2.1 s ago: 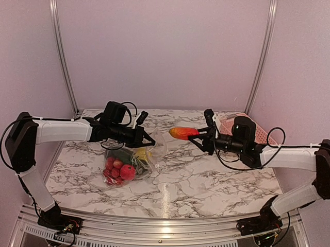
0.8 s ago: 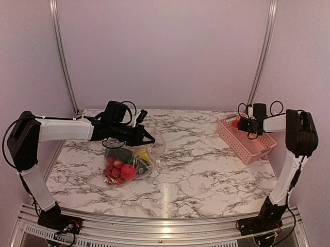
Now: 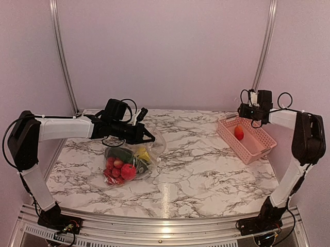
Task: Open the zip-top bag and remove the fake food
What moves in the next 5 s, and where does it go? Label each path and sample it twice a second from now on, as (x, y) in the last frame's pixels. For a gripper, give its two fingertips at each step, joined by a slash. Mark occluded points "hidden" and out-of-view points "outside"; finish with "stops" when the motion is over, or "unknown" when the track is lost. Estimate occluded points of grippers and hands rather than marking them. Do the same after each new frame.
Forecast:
clear zip-top bag: (134, 158) (136, 161) (137, 162) (136, 163) (135, 164) (136, 163) (138, 162) (140, 161) stops
yellow pepper: (142, 154) (143, 156) (145, 158) (145, 158) (145, 157) (146, 156) (148, 156) (151, 155) (155, 154) (175, 146) (205, 127)
dark green avocado: (141, 167) (142, 168) (141, 170) (143, 170) (145, 170) (146, 168) (148, 166) stops
green cucumber: (123, 155) (124, 156) (124, 156) (125, 156) (127, 157) (129, 156) (135, 156) (138, 156) (139, 156) (141, 158) (142, 159)
red apple: (128, 171) (129, 173) (128, 175) (129, 175) (131, 175) (132, 175) (134, 173) stops
bunch of red lychees: (114, 170) (114, 170) (114, 170) (115, 171) (115, 171) (116, 170) (119, 168) (121, 167) stops
dark purple eggplant: hidden hidden hidden hidden hidden (123, 152) (128, 151) (130, 149) stops
robot's left gripper: (154, 140)/(154, 140) (160, 146)/(160, 146) (160, 150)/(160, 150) (158, 151)/(159, 151) (127, 140)/(133, 137) (105, 156)/(116, 149) (118, 155)/(120, 153) (122, 153)/(122, 153) (121, 153)/(121, 153) stops
robot's right gripper: (237, 110)/(247, 112) (201, 118)/(207, 115) (169, 144)/(171, 141) (157, 159)/(159, 154) (151, 161)/(154, 152) (148, 161)/(152, 150) (150, 156)/(155, 145) (151, 160)/(155, 150) (157, 158)/(162, 150) (171, 154)/(176, 146) (198, 137)/(205, 132)

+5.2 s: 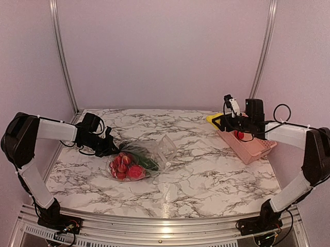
yellow pepper: (216, 120) (240, 119) (249, 131) (259, 141) (259, 145) (259, 148) hidden (259, 148) stops
dark green avocado: (150, 166) (150, 166) (150, 166) (150, 166) (150, 166) (151, 166) (154, 165) (166, 157) (196, 138) (235, 118) (249, 129)
green cucumber: (142, 159) (142, 159) (142, 159) (142, 159) (142, 159) (142, 159) (142, 158) (140, 156) (137, 153) stops
robot's right gripper: (213, 121)/(222, 118) (238, 117)/(248, 119) (239, 114)/(252, 116) (203, 123)/(210, 121) (165, 152)/(167, 150) (154, 167)/(157, 159) (152, 173)/(156, 166) (165, 161)/(169, 155) (194, 141)/(199, 138) (233, 116)/(240, 117) (244, 127)/(258, 127)

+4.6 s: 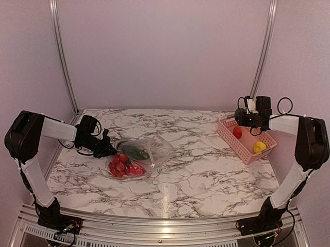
clear zip-top bag: (139, 157) (139, 157) (138, 158) (136, 159) (134, 160) (133, 161) (134, 161) (136, 160) stops
dark green avocado: (241, 116) (251, 131) hidden hidden hidden hidden hidden hidden hidden (253, 135) (252, 135)
green cucumber: (134, 153) (134, 153) (135, 153) (136, 153) (137, 154) (135, 154) (134, 152) (148, 151) (183, 142) (219, 127) (229, 127)
robot's right gripper: (236, 118)/(243, 119) (243, 127)/(259, 127) (214, 114)/(225, 111) (171, 141)/(174, 137) (154, 166)/(157, 158) (142, 162)/(145, 151) (144, 160)/(146, 156) (156, 158)/(159, 153) (187, 156)/(190, 152) (220, 131)/(224, 130) (237, 125)/(241, 125)

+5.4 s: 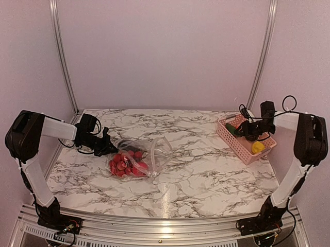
clear zip-top bag: (139, 158) (139, 158) (139, 158) (137, 159) (134, 159) (132, 161) (132, 162) (135, 160) (139, 158) (141, 157) (141, 153)
green cucumber: (234, 130) (235, 136) (236, 138) (236, 138) (236, 138) hidden hidden hidden hidden hidden (236, 138)
red apple: (140, 169) (140, 169) (140, 169) (140, 168) (140, 168) (138, 167) (138, 166) (146, 161) (157, 156) (172, 145) (204, 120)
robot's right gripper: (235, 132)/(238, 133) (232, 128)/(240, 129) (204, 121)/(212, 118) (163, 150)/(167, 145) (147, 166)/(149, 162) (140, 170)/(144, 161) (140, 175)/(143, 168) (149, 163)/(153, 156) (158, 165)/(162, 158) (166, 151)/(170, 146) (202, 118)/(208, 117)

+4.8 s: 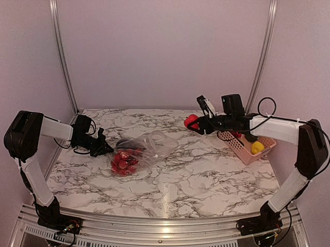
red apple: (192, 122) (230, 115) (236, 122) (231, 127) (230, 128) (230, 128) hidden hidden hidden hidden hidden
bunch of red lychees: (125, 162) (125, 162) (125, 162) (125, 162) (126, 162) (126, 162) (127, 162) (127, 162) (127, 162) (129, 162) (139, 160)
robot's right gripper: (188, 126)/(194, 124) (227, 115)/(234, 116) (233, 123)/(241, 125) (234, 117)/(245, 119) (198, 118)/(204, 116) (168, 140)/(171, 138) (151, 160)/(153, 158) (145, 158)/(149, 155) (143, 156)/(145, 154) (145, 158)/(145, 158) (158, 157)/(158, 157)

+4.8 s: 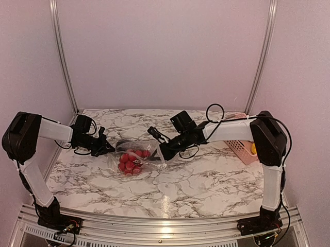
clear zip-top bag: (138, 157) (137, 156) (138, 150) (139, 153) (140, 154) (140, 154) (140, 154) (140, 155) (142, 157) (147, 161) (149, 163)
bunch of red lychees: (133, 162) (153, 156) (175, 132) (217, 118) (239, 124) (244, 138) stops
dark purple eggplant: (130, 147) (127, 146) (126, 146) (126, 146) (126, 146) (126, 146) (126, 146) (126, 146) (130, 148) (138, 151) (141, 152)
robot's left gripper: (114, 150)/(114, 150) (111, 149)/(111, 149) (111, 149)/(111, 149) (111, 149)/(111, 149) (111, 149)/(111, 149) (111, 149)/(111, 149) (111, 149)/(111, 149) (112, 149)/(112, 149) (116, 149)/(116, 149) (125, 153)/(125, 153) (132, 158)/(132, 158)
robot's right gripper: (152, 159)/(152, 159) (168, 151)/(169, 151) (188, 128)/(188, 128) (228, 107)/(228, 107) (253, 120)/(253, 120) (246, 140)/(253, 142) (245, 117)/(254, 120) (195, 129)/(200, 130) (164, 150)/(166, 149) (154, 159)/(156, 157) (150, 162)/(155, 158)

